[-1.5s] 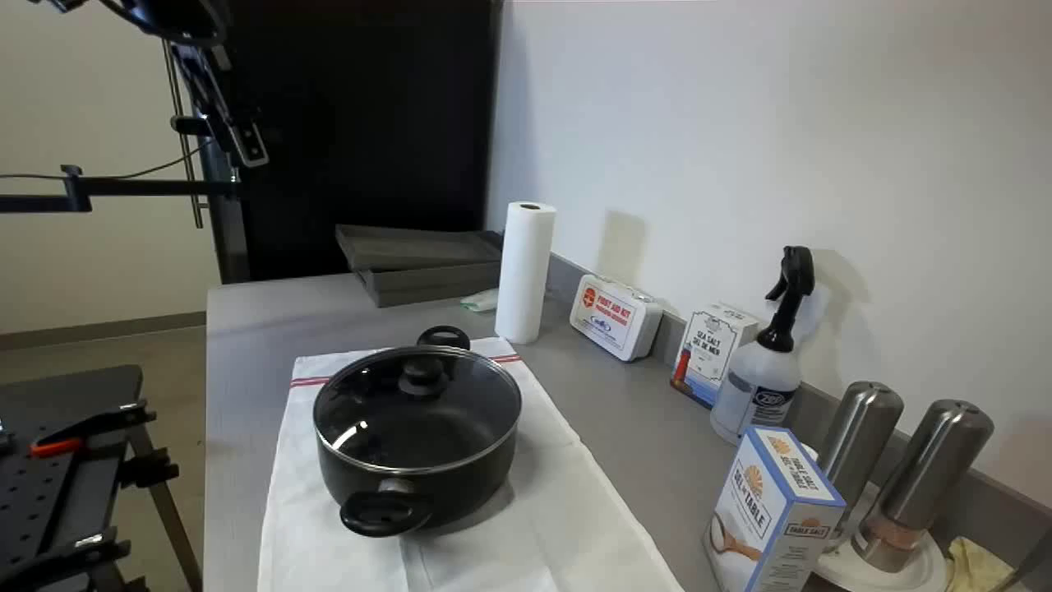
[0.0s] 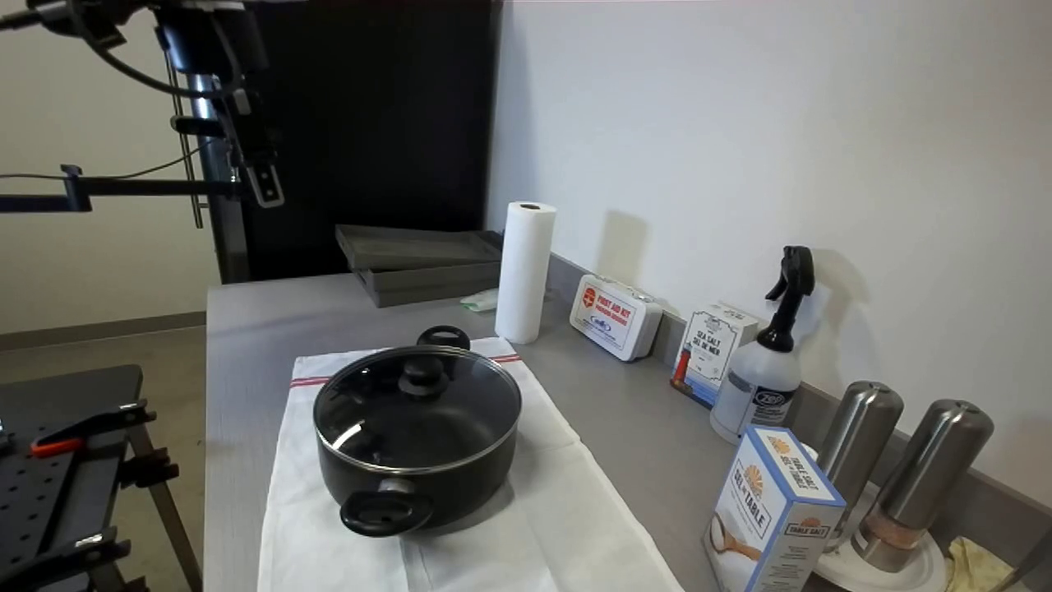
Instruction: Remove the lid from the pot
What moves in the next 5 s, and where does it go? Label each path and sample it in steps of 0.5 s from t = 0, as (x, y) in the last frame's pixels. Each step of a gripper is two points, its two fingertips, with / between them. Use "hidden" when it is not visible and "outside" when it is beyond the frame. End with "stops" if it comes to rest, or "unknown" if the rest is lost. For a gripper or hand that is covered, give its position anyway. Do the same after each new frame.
glass pot lid with black knob: (418, 406) (418, 406) (418, 406) (418, 406) (418, 406) (418, 406) (418, 406) (418, 405) (418, 388) (418, 371) (411, 352)
gripper: (275, 205)/(263, 187) (322, 246)/(318, 222) (361, 286)/(361, 258) (377, 325)/(380, 292) (383, 353)/(387, 317) (399, 370)/(401, 333) (412, 387)/(413, 349) (421, 394)/(422, 361) (424, 391)/(424, 370) (427, 381)/(427, 361) (417, 330)/(415, 314)

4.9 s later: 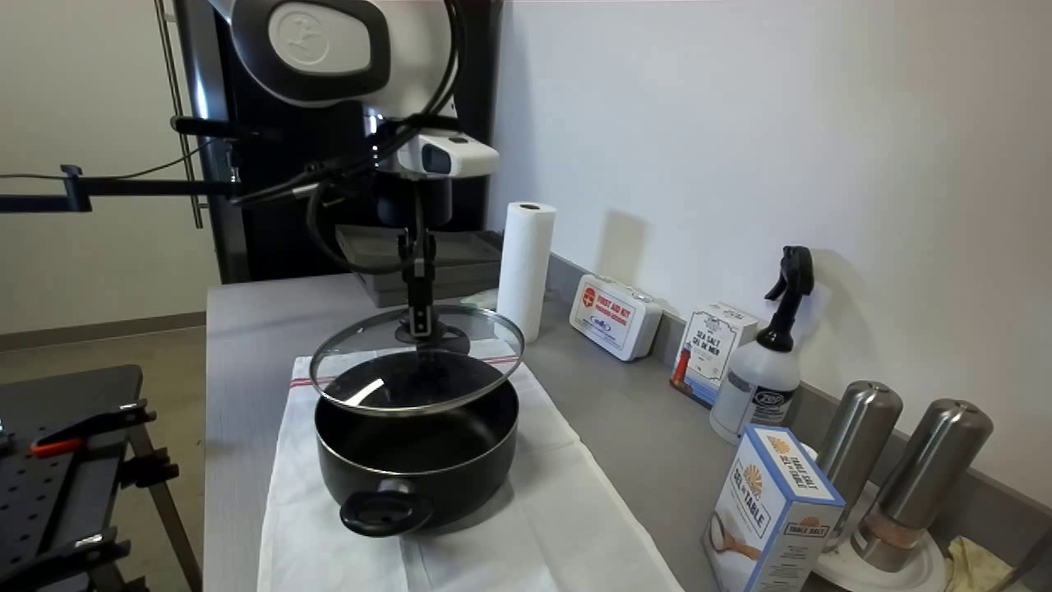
glass pot lid with black knob: (418, 357) (368, 324) (355, 327) (350, 339) (345, 350) (360, 362) (363, 362) (366, 362) (362, 373) stops
gripper: (422, 336)/(421, 320) (378, 304)/(373, 292) (339, 290)/(329, 282) (328, 316)/(316, 309) (353, 333)/(342, 325) (367, 347)/(356, 337) (369, 349)/(360, 337) (374, 349)/(364, 337) (369, 360)/(359, 348) (370, 361)/(358, 346) (370, 332)/(349, 312)

